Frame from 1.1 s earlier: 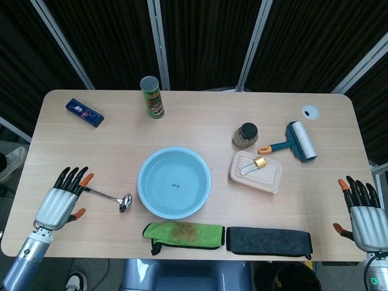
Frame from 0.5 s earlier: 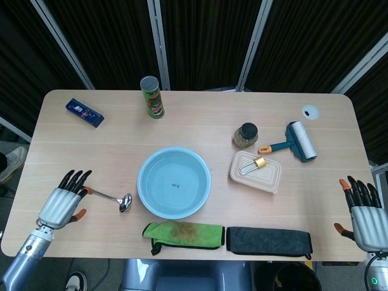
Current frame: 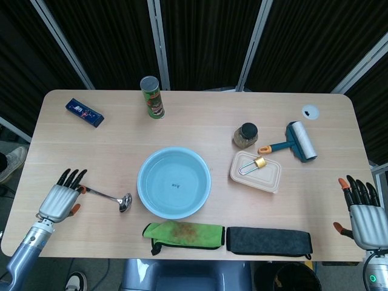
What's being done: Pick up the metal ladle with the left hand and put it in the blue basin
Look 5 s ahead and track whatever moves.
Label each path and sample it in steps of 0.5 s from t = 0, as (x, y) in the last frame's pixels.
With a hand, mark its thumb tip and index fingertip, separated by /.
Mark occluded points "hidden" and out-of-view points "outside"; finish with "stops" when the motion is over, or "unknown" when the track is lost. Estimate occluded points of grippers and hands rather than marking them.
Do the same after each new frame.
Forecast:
metal ladle: (102, 195) (102, 195) (102, 195) (102, 195) (102, 195) (100, 195) (102, 198) (104, 206) (108, 212) (114, 216) (126, 198)
left robot hand: (79, 205)/(84, 192) (88, 202)/(92, 191) (92, 199)/(96, 190) (95, 198)/(98, 190) (96, 195)/(98, 191) (95, 194)/(97, 190) (96, 197)/(98, 194) (98, 205)/(100, 201) (102, 210)/(104, 206) (108, 213)/(110, 210) (119, 196)/(121, 192)
right robot hand: (334, 223)/(339, 179) (338, 222)/(344, 178) (340, 222)/(347, 177) (341, 220)/(348, 176) (340, 220)/(347, 176) (340, 221)/(347, 176) (339, 221)/(347, 177) (339, 223)/(346, 178) (339, 224)/(346, 179) (340, 225)/(347, 180) (341, 224)/(350, 179)

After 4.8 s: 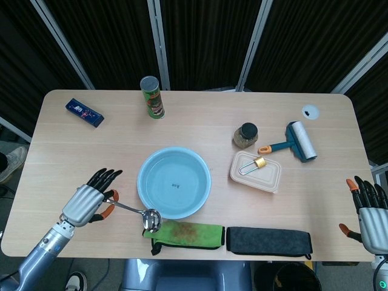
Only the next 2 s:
metal ladle: (120, 206) (136, 185) (149, 177) (152, 179) (146, 182)
left robot hand: (113, 205)/(115, 201) (129, 184)/(130, 179) (143, 176)/(144, 172) (145, 178)/(147, 174) (140, 181)/(141, 176)
right robot hand: (339, 225)/(347, 179) (343, 222)/(353, 178) (350, 220)/(362, 175) (352, 219)/(364, 174) (355, 219)/(370, 173)

